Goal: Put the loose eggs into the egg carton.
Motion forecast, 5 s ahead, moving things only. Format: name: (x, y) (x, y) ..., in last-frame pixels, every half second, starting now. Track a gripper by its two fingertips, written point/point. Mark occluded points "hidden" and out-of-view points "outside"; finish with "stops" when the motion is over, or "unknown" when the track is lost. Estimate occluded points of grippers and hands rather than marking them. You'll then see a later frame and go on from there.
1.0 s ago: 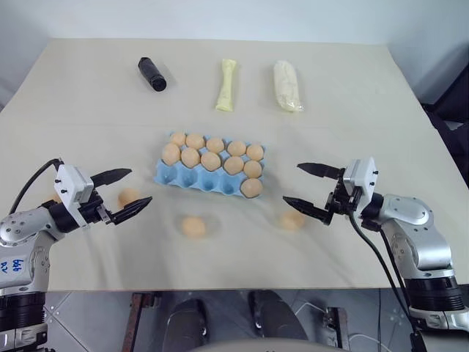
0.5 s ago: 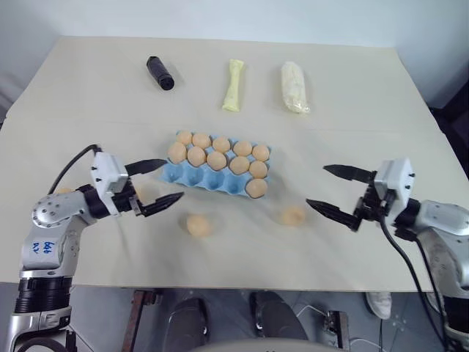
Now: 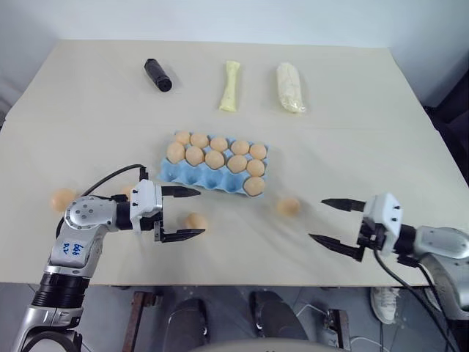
brown egg: (288, 208) (280, 199) (276, 197) (268, 168) (236, 180) (229, 182) (229, 182) (230, 182) (234, 182) stops
brown egg: (197, 224) (197, 224) (197, 224) (193, 224) (193, 224) (195, 224) (195, 224) (196, 218) (202, 185) (210, 168) (215, 176)
left gripper: (201, 193)/(205, 230) (196, 197)/(202, 234) (193, 197)/(199, 233) (171, 185)/(184, 218) (166, 192)/(180, 224) (171, 199)/(183, 231) (181, 207)/(190, 240) (193, 207)/(201, 238) (199, 175)/(215, 194) (212, 157)/(224, 178) (177, 155)/(196, 188)
right gripper: (321, 201)/(309, 234) (286, 188)/(274, 218) (279, 189)/(270, 207) (273, 162)/(260, 180) (241, 164)/(228, 193) (258, 169)/(246, 201) (284, 180)/(273, 215) (298, 185)/(287, 223) (295, 184)/(284, 221) (289, 185)/(278, 223) (274, 182)/(266, 223)

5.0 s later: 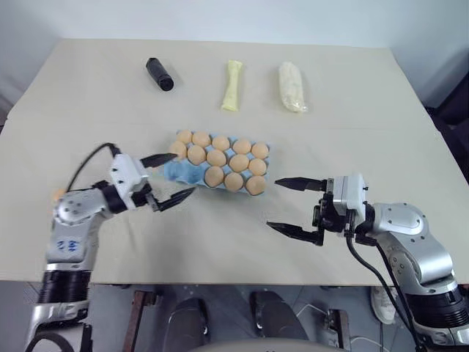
brown egg: hidden (135, 194) (134, 194) (137, 196) (160, 182) (182, 176) (195, 173) stops
brown egg: (66, 198) (68, 197) (64, 199) (67, 198) hidden hidden (68, 197) (65, 199) (62, 200) (148, 158) (165, 167)
left gripper: (177, 155)/(196, 188) (86, 195)/(118, 213) (123, 179)/(149, 197) (144, 184)/(155, 193) (135, 175)/(153, 188) (117, 177)/(142, 194) (85, 189)/(117, 204) (70, 191)/(99, 197) (56, 192)/(80, 191) (147, 148)/(164, 157) (146, 160)/(165, 176)
right gripper: (274, 182)/(266, 223) (262, 182)/(256, 224) (261, 180)/(257, 221) (266, 179)/(259, 220) (267, 175)/(259, 217) (266, 174)/(258, 216) (259, 174)/(252, 217) (258, 176)/(252, 218) (258, 178)/(253, 219) (268, 175)/(259, 214) (274, 175)/(262, 212)

